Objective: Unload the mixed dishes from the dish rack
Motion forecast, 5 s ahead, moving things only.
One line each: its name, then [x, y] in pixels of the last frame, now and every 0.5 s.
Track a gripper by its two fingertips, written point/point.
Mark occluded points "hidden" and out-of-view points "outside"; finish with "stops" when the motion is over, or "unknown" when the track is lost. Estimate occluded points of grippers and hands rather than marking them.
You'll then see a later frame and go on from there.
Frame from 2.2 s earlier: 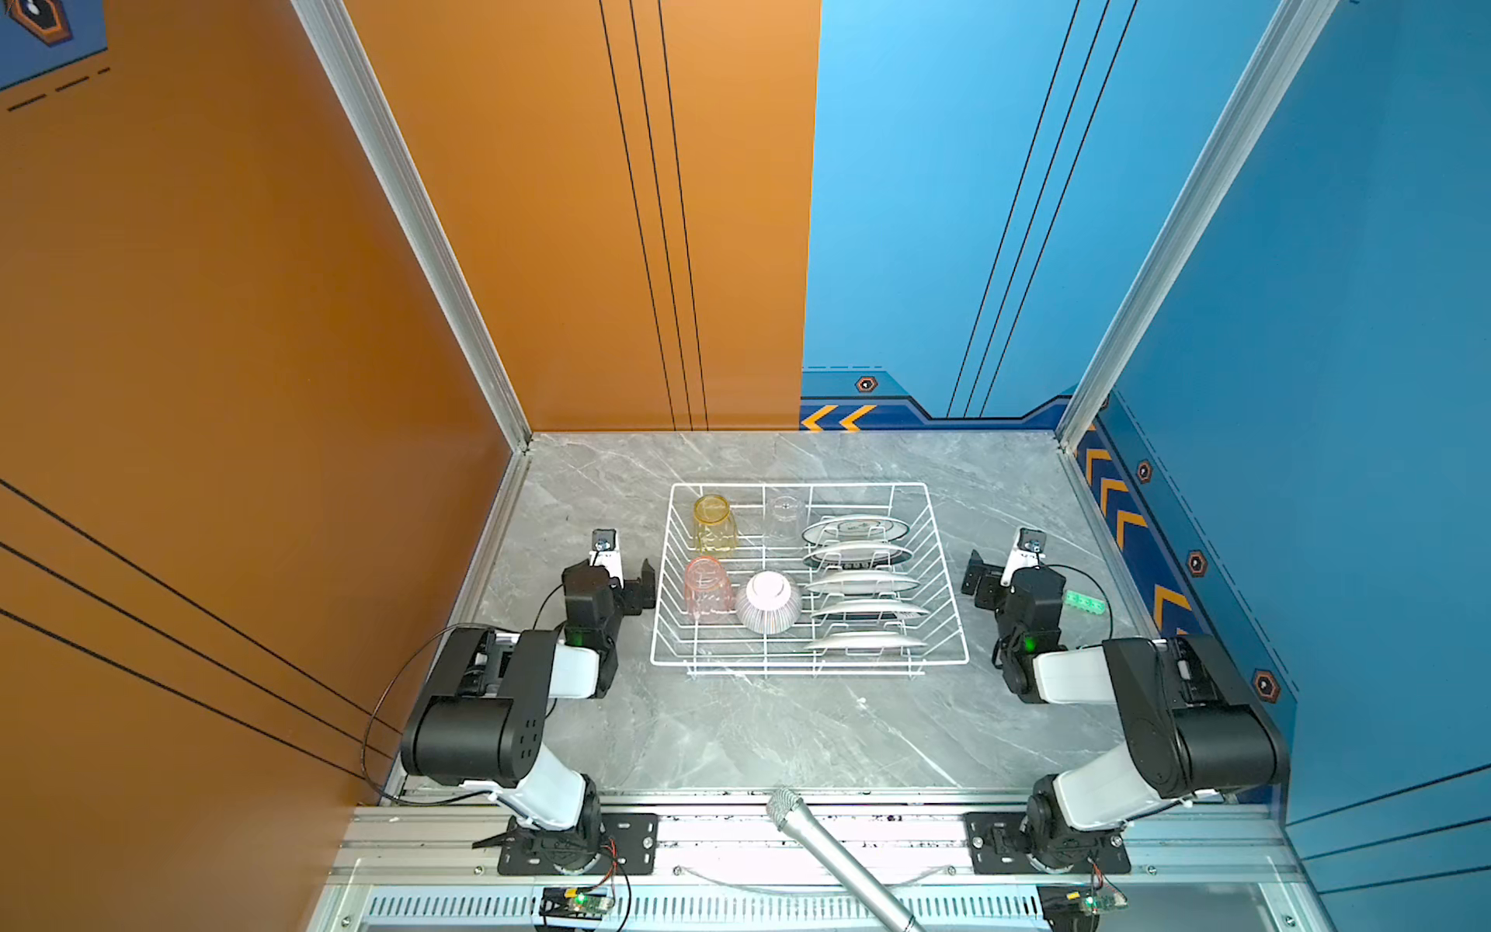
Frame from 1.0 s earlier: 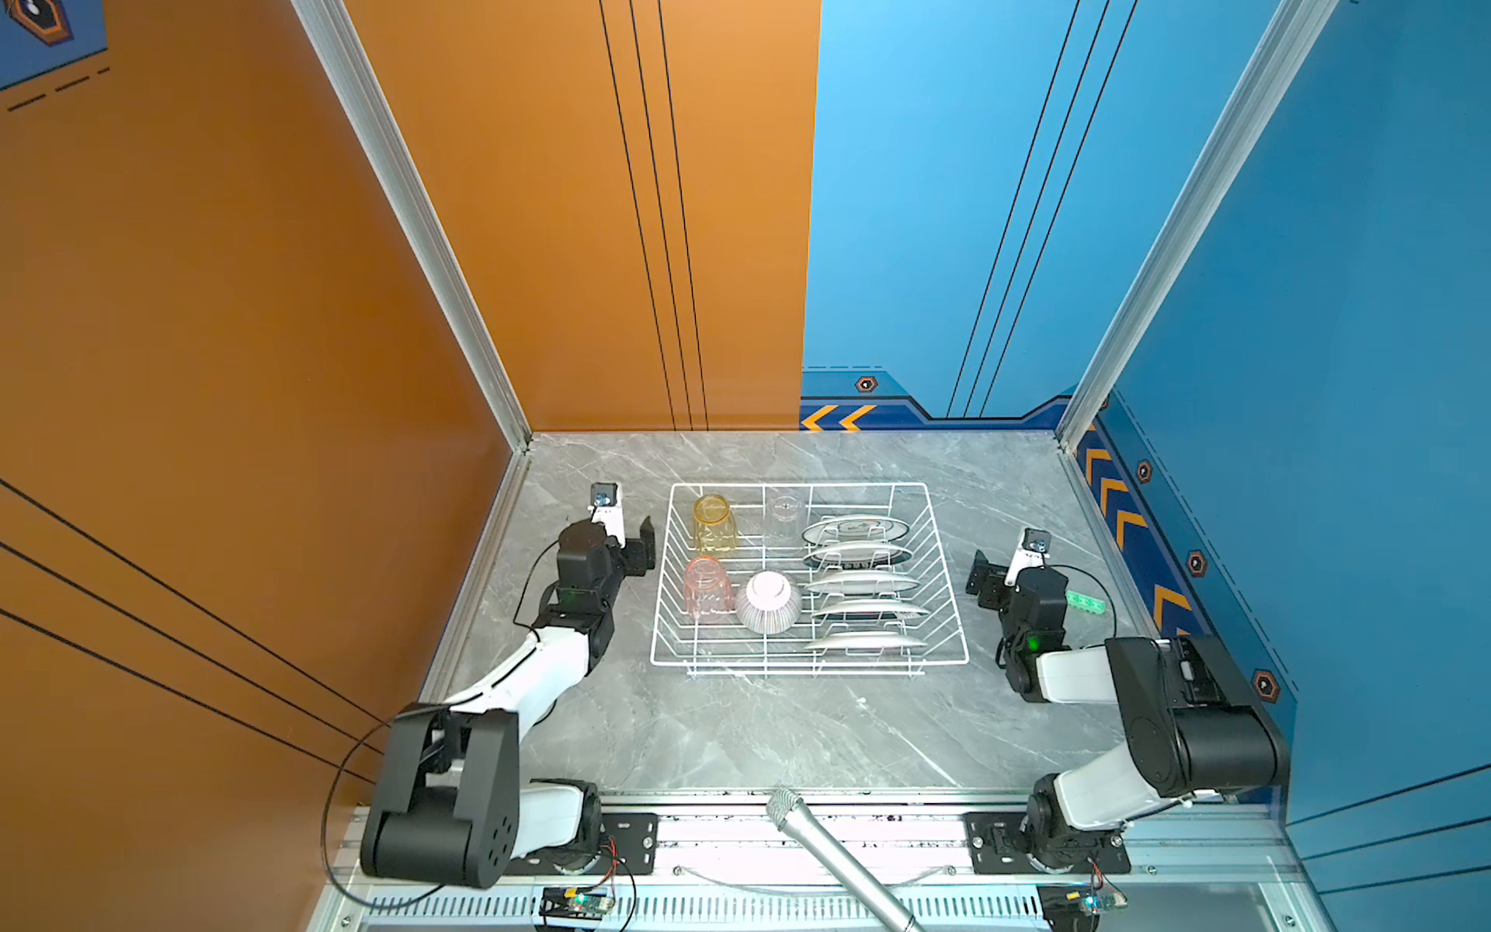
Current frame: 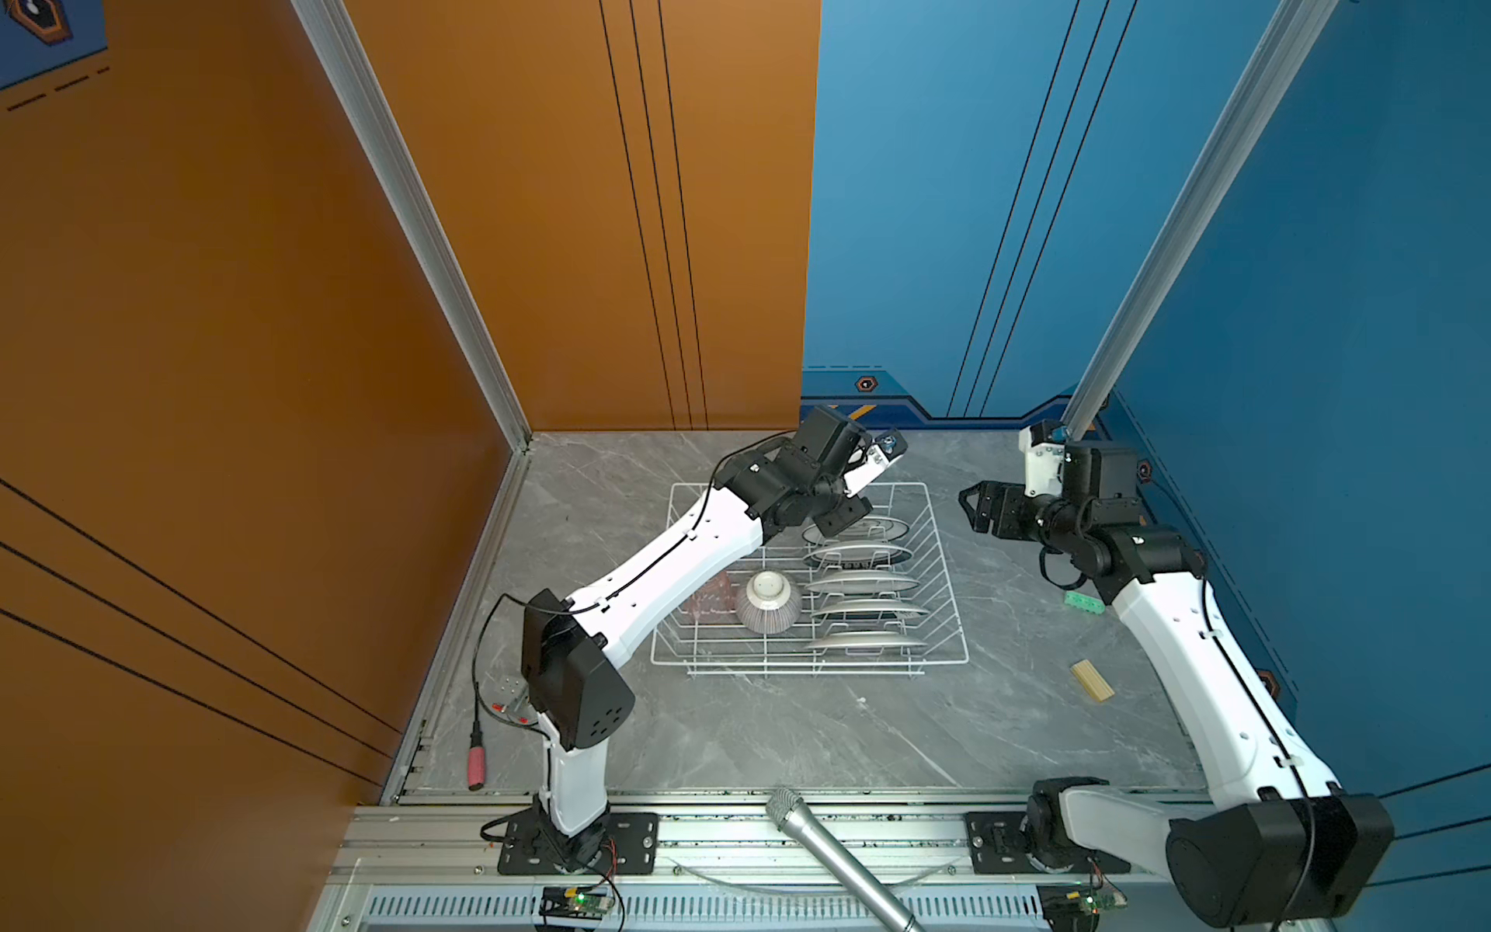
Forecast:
white plate with thin dark rim and centre motif: [855, 531] [855, 531] [855, 531] [855, 531] [855, 529] [855, 522] [857, 519] [863, 516] [870, 507] [880, 486] [880, 455]
robot's left gripper: [838, 474]/[860, 507] [859, 487]/[871, 522] [852, 499]/[863, 531] [845, 499]/[856, 529] [848, 511]/[852, 522] [847, 502]/[849, 507] [844, 498]/[845, 501] [857, 498]/[858, 501] [860, 489]/[861, 492] [865, 470]/[866, 473] [840, 425]/[842, 428]

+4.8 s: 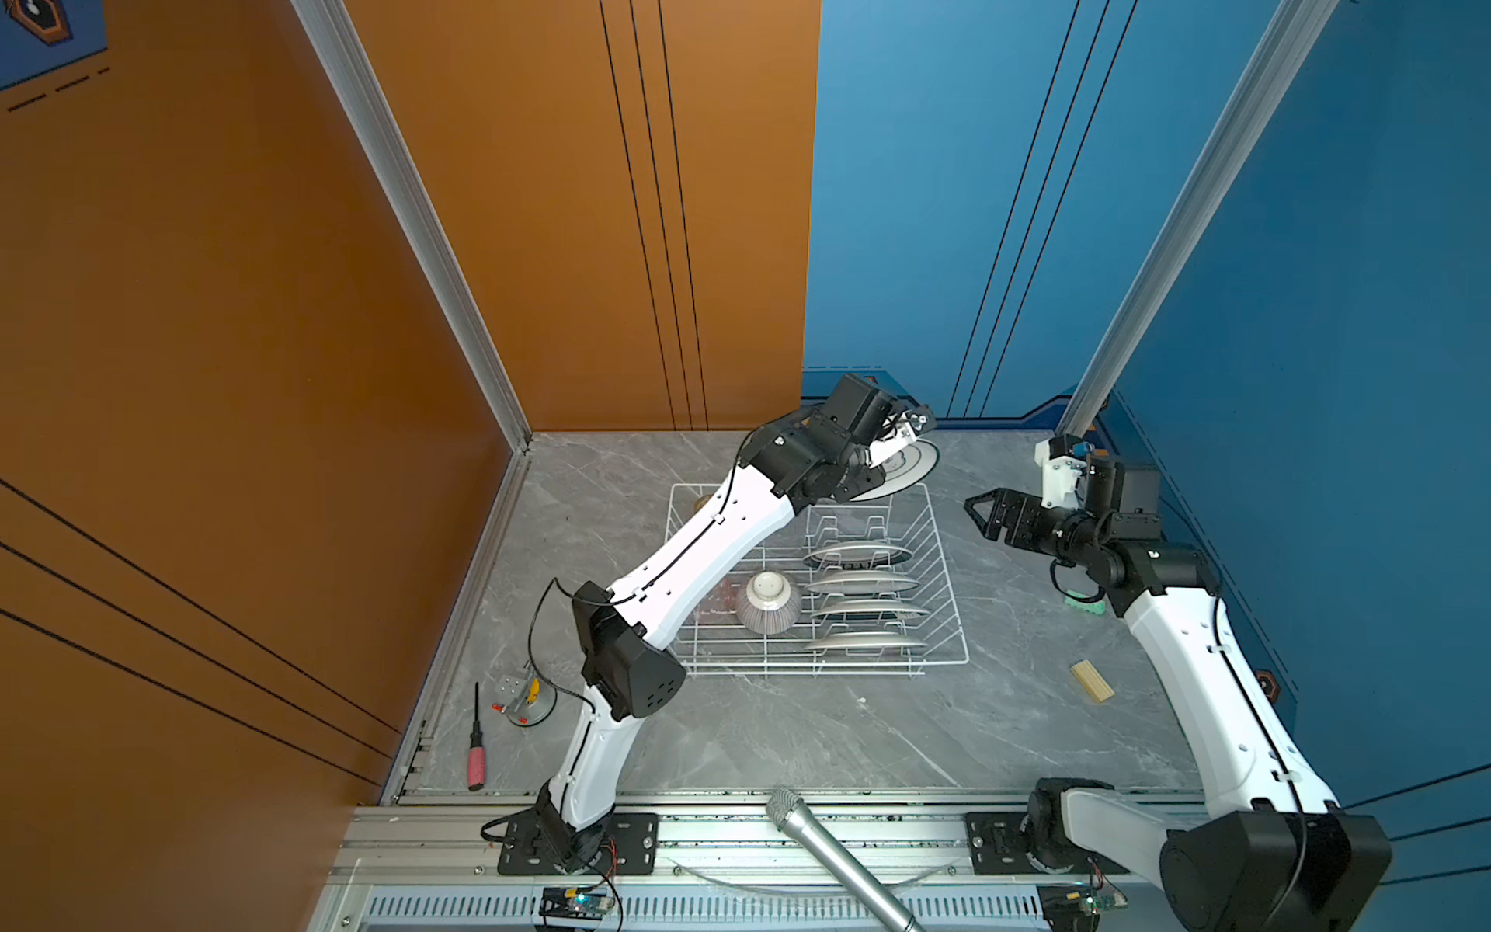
white plate with thin dark rim and centre motif: [885, 471] [871, 431] [903, 433] [932, 432] [947, 431] [965, 437] [1013, 480] [998, 525] [988, 540] [985, 547] [985, 553]
robot's left gripper: [856, 447]/[858, 450] [832, 419]/[834, 421] [856, 420]/[858, 421] [881, 435]/[883, 435] [890, 429]/[892, 429] [873, 447]/[888, 447] [778, 445]/[801, 449] [732, 459]/[757, 464] stops
robot's right gripper: [970, 504]/[1016, 516] [960, 491]/[983, 504] [955, 478]/[965, 490] [960, 455]/[962, 463] [959, 455]/[960, 456] [972, 463]/[972, 464] [1040, 510]/[1042, 512] [1019, 553]/[1020, 555] [1003, 560]/[1004, 562] [1002, 565]/[1007, 572] [1003, 578]/[1012, 590]

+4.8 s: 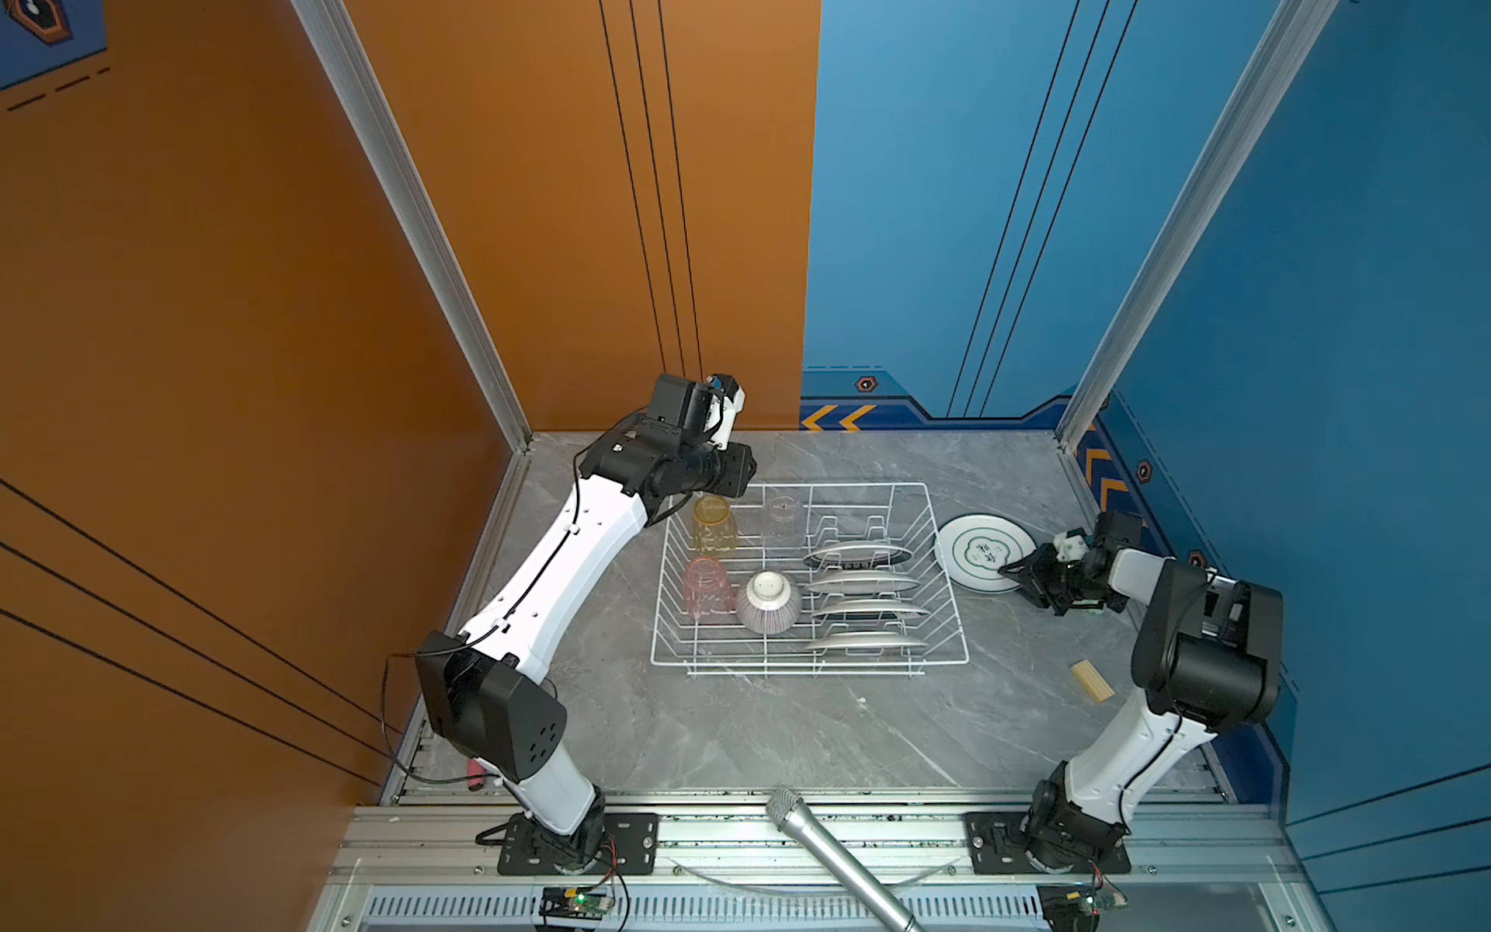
white plate with wide green and red rim: [860, 557] [860, 557] [860, 557] [860, 557] [860, 557] [860, 557] [861, 556] [863, 553] [865, 549] [870, 540] [880, 514]
robot's left gripper: [731, 464]/[755, 469] [730, 469]/[755, 474] [733, 480]/[763, 488] [779, 505]/[807, 521] [843, 534]/[858, 561] [857, 534]/[868, 559] [857, 540]/[862, 554] [856, 532]/[857, 537] [860, 528]/[861, 531] [860, 526]/[860, 529] [861, 493]/[862, 496]
robot's right gripper: [1002, 572]/[1010, 583] [1004, 580]/[1016, 596] [1019, 583]/[1042, 606] [1030, 540]/[1063, 564] [1000, 536]/[1034, 557] stops

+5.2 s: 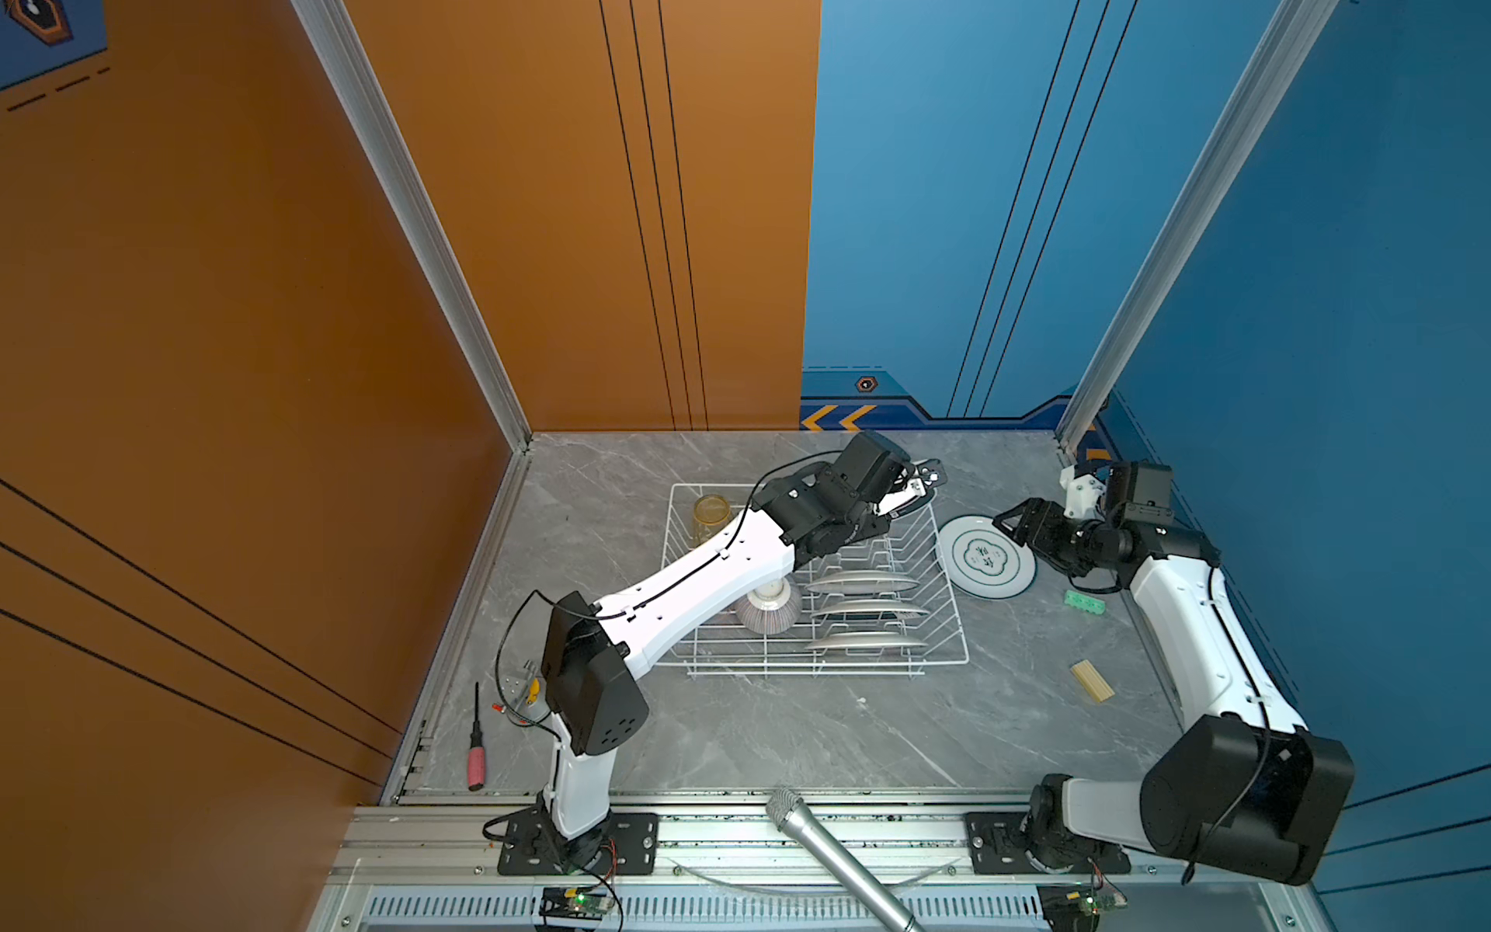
white plate with wide green and red rim: [883, 501] [871, 452] [885, 443] [911, 443] [924, 443] [938, 438] [1017, 486] [1010, 536] [1000, 542] [994, 548] [993, 553]
robot's left gripper: [863, 483]/[864, 486] [838, 439]/[840, 442] [838, 434]/[841, 435] [861, 440]/[863, 440] [874, 442]/[876, 442] [871, 443]/[885, 443] [754, 456]/[776, 458] [676, 495]/[702, 497] [672, 512]/[698, 514] stops
robot's right gripper: [998, 522]/[1029, 542] [977, 498]/[997, 514] [953, 476]/[962, 488] [947, 464]/[951, 472] [948, 462]/[948, 464] [959, 460]/[959, 461] [1041, 505]/[1043, 507] [1031, 558]/[1032, 560] [1017, 557]/[1018, 559] stops

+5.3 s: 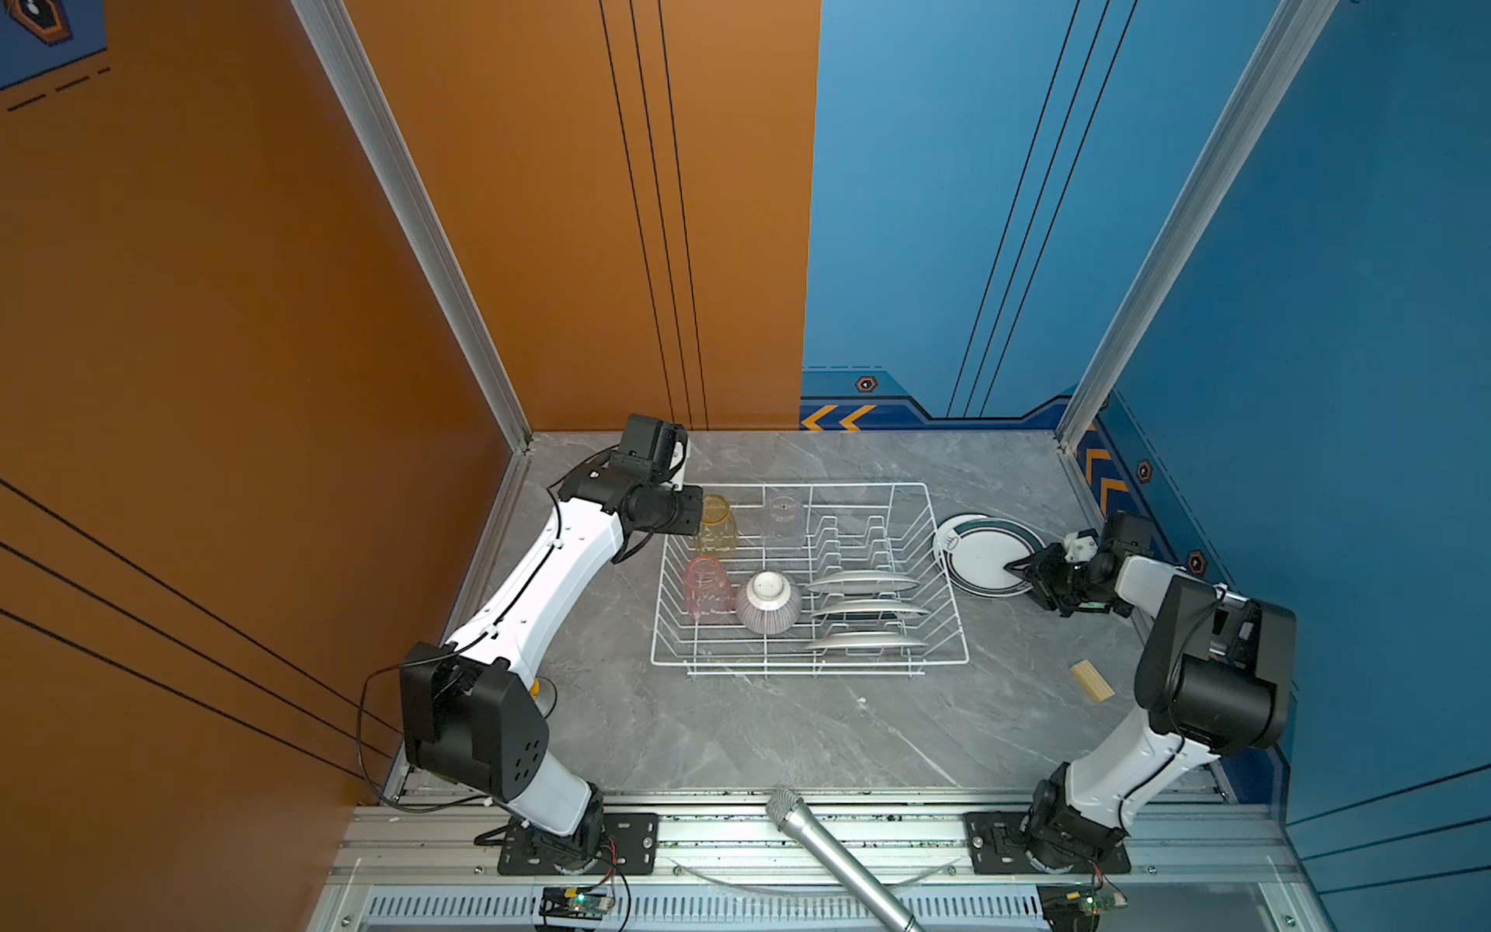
robot's left gripper: [675, 513]/[700, 515] [683, 517]/[707, 519] [686, 517]/[710, 520] [703, 519]/[728, 524] [821, 535]/[840, 558] [872, 557]/[885, 586] [867, 565]/[875, 593] [865, 562]/[869, 579] [865, 554]/[866, 561] [869, 553]/[869, 557] [867, 543]/[868, 546]
robot's right gripper: [1008, 569]/[1017, 584] [1011, 578]/[1028, 598] [1000, 568]/[1029, 593] [993, 565]/[1028, 590] [1008, 537]/[1045, 562] [989, 520]/[1025, 542] stops

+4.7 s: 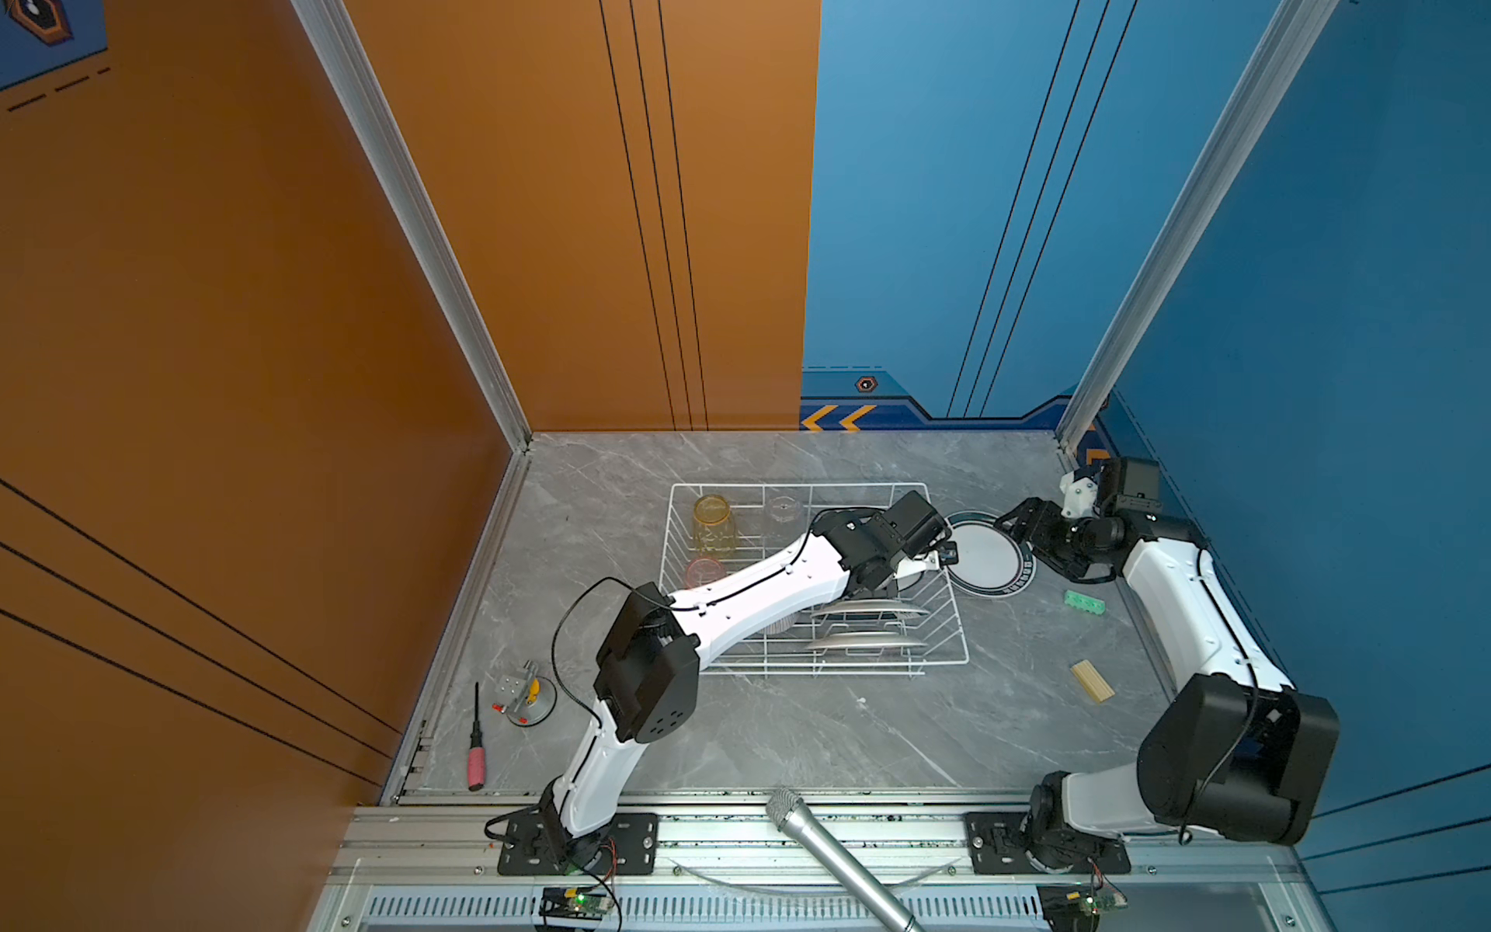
white plate with thin dark rim and flower outline: [869, 573] [870, 548] [854, 502] [865, 467] [884, 453] [911, 445] [913, 443] [981, 454] [1016, 516] [1004, 547] [999, 552]
robot's left gripper: [868, 553]/[869, 557] [866, 530]/[867, 533] [836, 481]/[838, 484] [826, 452]/[829, 453] [842, 442]/[844, 443] [865, 443]/[867, 442] [869, 442]/[871, 442] [832, 472]/[849, 475] [782, 482]/[803, 488] stops
robot's right gripper: [999, 525]/[1033, 550] [999, 521]/[1032, 545] [987, 503]/[1013, 523] [950, 487]/[962, 498] [931, 471]/[936, 480] [926, 452]/[925, 457] [924, 452]/[924, 454] [984, 459]/[985, 462] [1029, 533]/[1032, 536] [1019, 555]/[1022, 558] [1015, 562]/[1018, 565]

